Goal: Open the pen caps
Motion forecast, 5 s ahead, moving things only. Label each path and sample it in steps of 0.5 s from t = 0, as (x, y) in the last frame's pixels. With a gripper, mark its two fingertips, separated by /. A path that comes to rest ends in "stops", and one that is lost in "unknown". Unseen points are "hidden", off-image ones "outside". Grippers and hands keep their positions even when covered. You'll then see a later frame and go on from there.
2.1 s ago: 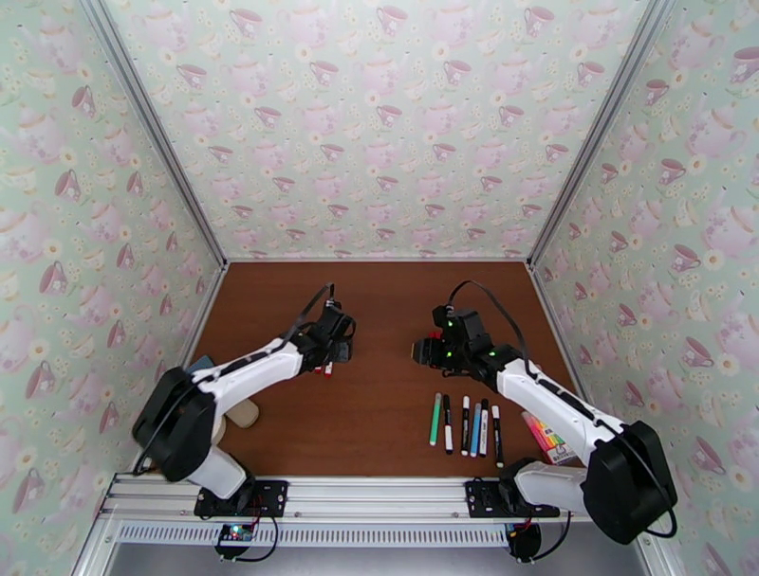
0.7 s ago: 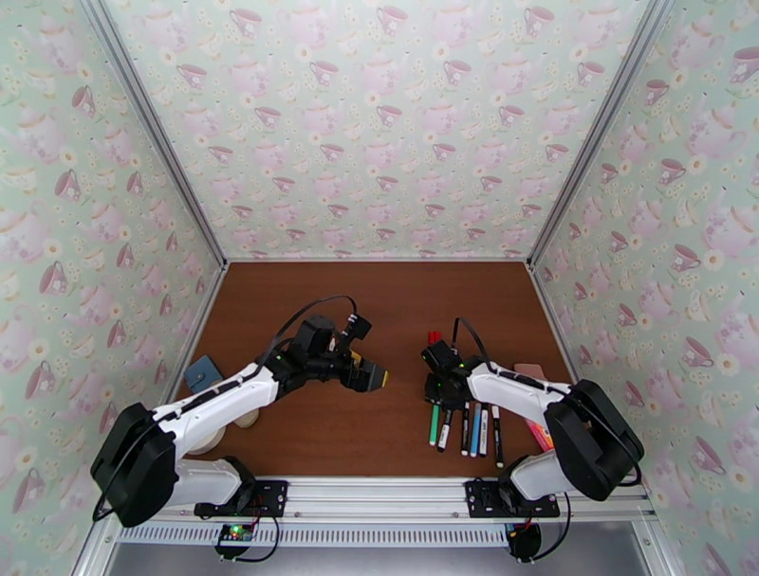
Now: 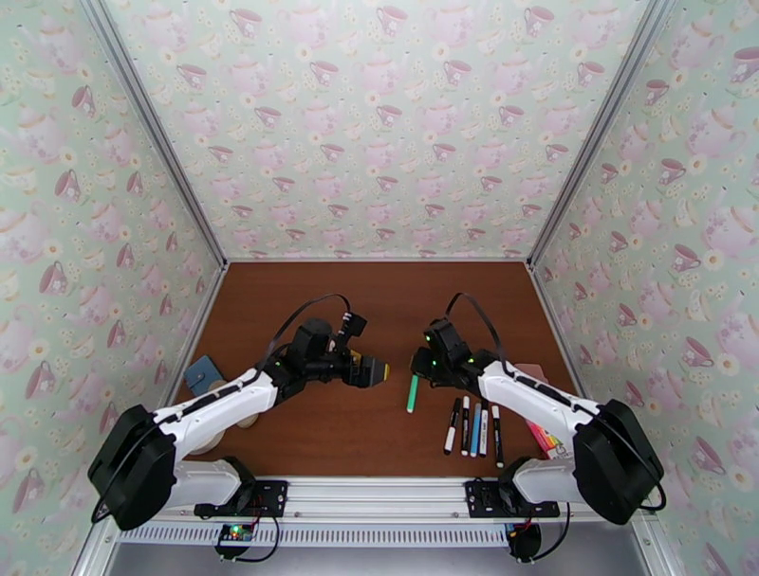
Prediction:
green highlighter: (414, 386) (392, 363) (386, 357) (384, 358) (385, 361) stops
right gripper: (413, 364)/(419, 366) (395, 337)/(397, 341) (389, 332)/(391, 335) (389, 331)/(391, 333) (388, 333)/(389, 335) (387, 335)/(388, 337) (388, 333)/(389, 335) (388, 333)/(389, 335) (388, 334)/(389, 337) (392, 335)/(393, 338) (407, 325)/(409, 327)

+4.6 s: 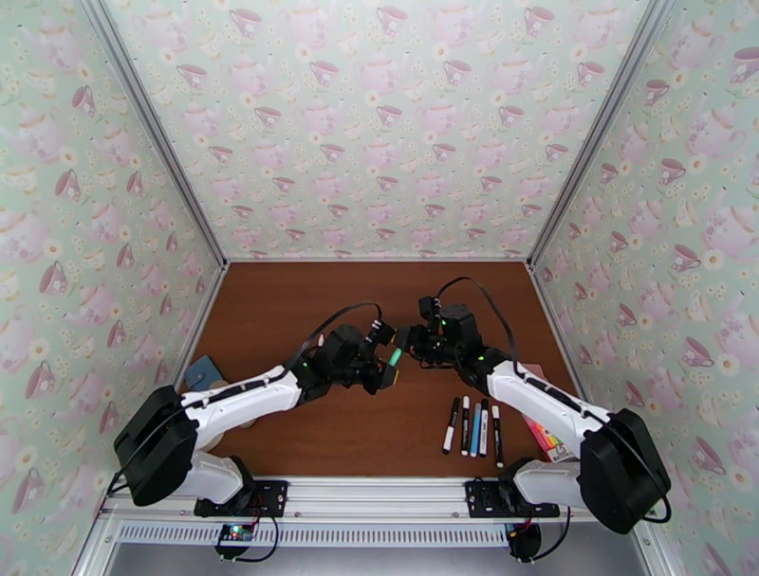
green highlighter: (391, 364) (385, 364) (379, 364) (378, 362) (376, 360) (376, 360) (376, 360) hidden hidden (339, 357) (340, 357)
left gripper: (397, 377)/(395, 379) (392, 375)/(390, 377) (387, 373)/(385, 376) (385, 372)/(384, 374) (384, 370)/(383, 372) (384, 370)/(383, 372) (384, 370)/(383, 372) (374, 369)/(371, 371) (364, 369)/(359, 369) (351, 368)/(344, 368) (345, 367)/(336, 367)
right gripper: (393, 335)/(394, 338) (411, 322)/(413, 324) (429, 308)/(432, 311) (437, 321)/(442, 322) (445, 333)/(452, 334) (440, 335)/(450, 336) (436, 335)/(451, 338) (428, 334)/(437, 338) (419, 333)/(424, 339) (404, 343)/(407, 348) (402, 344)/(404, 350)

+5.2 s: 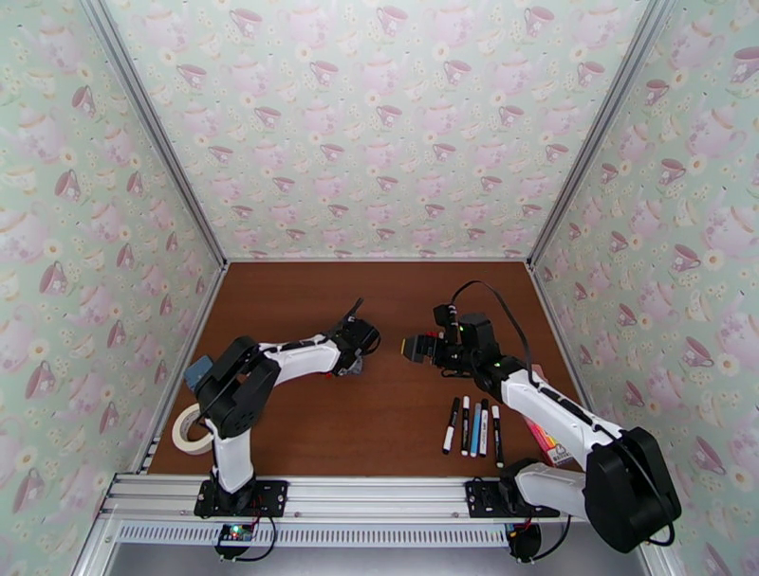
black and white marker: (452, 425) (452, 425) (452, 425) (452, 425) (452, 425) (451, 425) (448, 420) (441, 408) (416, 369) (406, 353) (402, 352)
black marker cap: (455, 404) (455, 404) (455, 404) (455, 404) (455, 404) (455, 404) (455, 404) hidden (423, 347) (415, 334) hidden
left gripper: (343, 367)/(334, 366) (346, 367)/(332, 366) (357, 360)/(346, 360) (397, 364)/(394, 369) (401, 366)/(398, 372) (404, 366)/(400, 372) (404, 367)/(399, 373) (400, 370)/(396, 375) (406, 369)/(402, 375) (413, 370)/(411, 374) (415, 368)/(414, 370)
right gripper: (402, 344)/(404, 350) (402, 344)/(404, 350) (420, 358)/(425, 363) (441, 383)/(449, 386) (446, 396)/(457, 398) (448, 402)/(460, 404) (446, 400)/(458, 402) (441, 388)/(448, 390) (417, 346)/(421, 348) (408, 330)/(410, 333) (406, 328)/(407, 330)

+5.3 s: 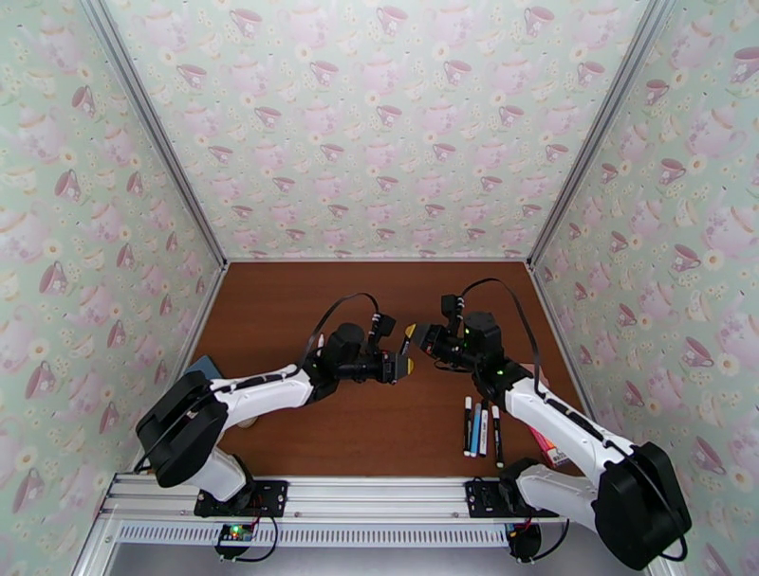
black and white marker: (402, 354) (401, 359) (401, 363) (402, 363) (401, 365) (398, 364) (401, 363) (400, 360) (394, 373) (384, 367) (375, 353)
left gripper: (413, 365)/(412, 367) (411, 372)/(409, 374) (408, 379)/(406, 381) (410, 379)/(407, 381) (408, 380)/(406, 382) (407, 380)/(404, 383) (409, 379)/(407, 382) (409, 376)/(407, 378) (401, 384)/(398, 386) (393, 380)/(391, 383) (385, 365)/(384, 367)
right gripper: (406, 331)/(407, 333) (403, 333)/(404, 335) (400, 335)/(401, 337) (400, 336)/(401, 339) (401, 339)/(402, 341) (396, 338)/(397, 340) (400, 337)/(401, 339) (400, 333)/(401, 335) (416, 319)/(417, 321) (426, 319)/(427, 321) (441, 324)/(445, 327)

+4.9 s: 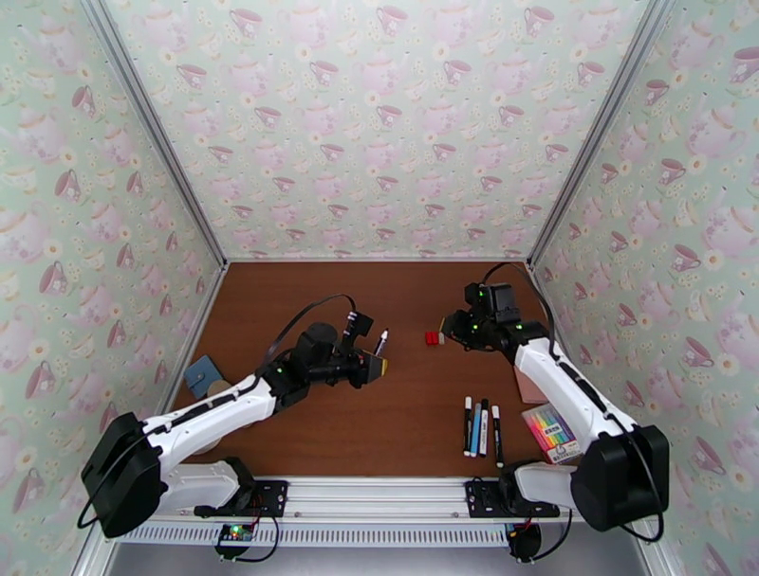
black and white marker: (376, 354) (369, 347) (365, 344) (366, 346) (366, 346) (366, 346) hidden hidden hidden (356, 353) (354, 355)
left gripper: (387, 366)/(385, 369) (379, 359)/(378, 361) (376, 354)/(375, 357) (376, 356)/(375, 358) (376, 356)/(375, 358) (375, 357)/(374, 359) (370, 362)/(367, 363) (366, 367)/(361, 367) (361, 368)/(355, 368) (358, 366)/(350, 365) (357, 368)/(348, 366)
right gripper: (440, 324)/(444, 326) (444, 327)/(449, 329) (447, 329)/(454, 331) (448, 331)/(455, 332) (445, 333)/(456, 335) (439, 336)/(453, 339) (424, 342)/(433, 345) (408, 347)/(414, 351) (400, 348)/(403, 353) stops

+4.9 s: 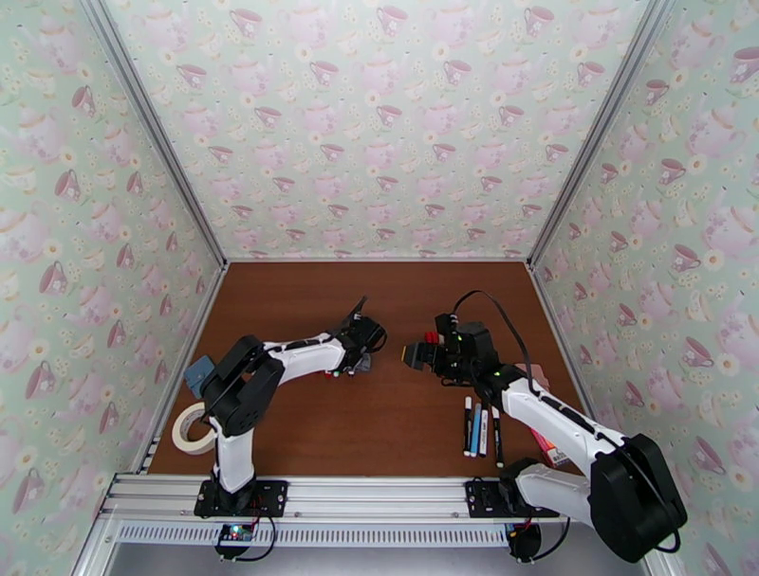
black pen with white cap: (467, 425) (467, 425) (467, 425) (467, 425) (467, 425) (467, 425) (466, 425) (454, 409) (436, 375) (426, 355) (423, 353)
left gripper: (357, 367)/(349, 366) (359, 369)/(345, 366) (381, 353)/(374, 356) (389, 349)/(385, 354) (390, 349)/(387, 355) (391, 350)/(389, 356) (395, 354)/(393, 360) (397, 363)/(395, 369) (419, 363)/(416, 369) (433, 363)/(431, 367) (432, 366)/(430, 369)
right gripper: (402, 351)/(404, 357) (403, 354)/(406, 360) (420, 365)/(423, 370) (434, 377)/(440, 381) (447, 389)/(455, 392) (459, 401)/(471, 403) (461, 404)/(471, 405) (453, 390)/(460, 391) (439, 351)/(443, 353) (431, 328)/(433, 331) (429, 326)/(430, 328)

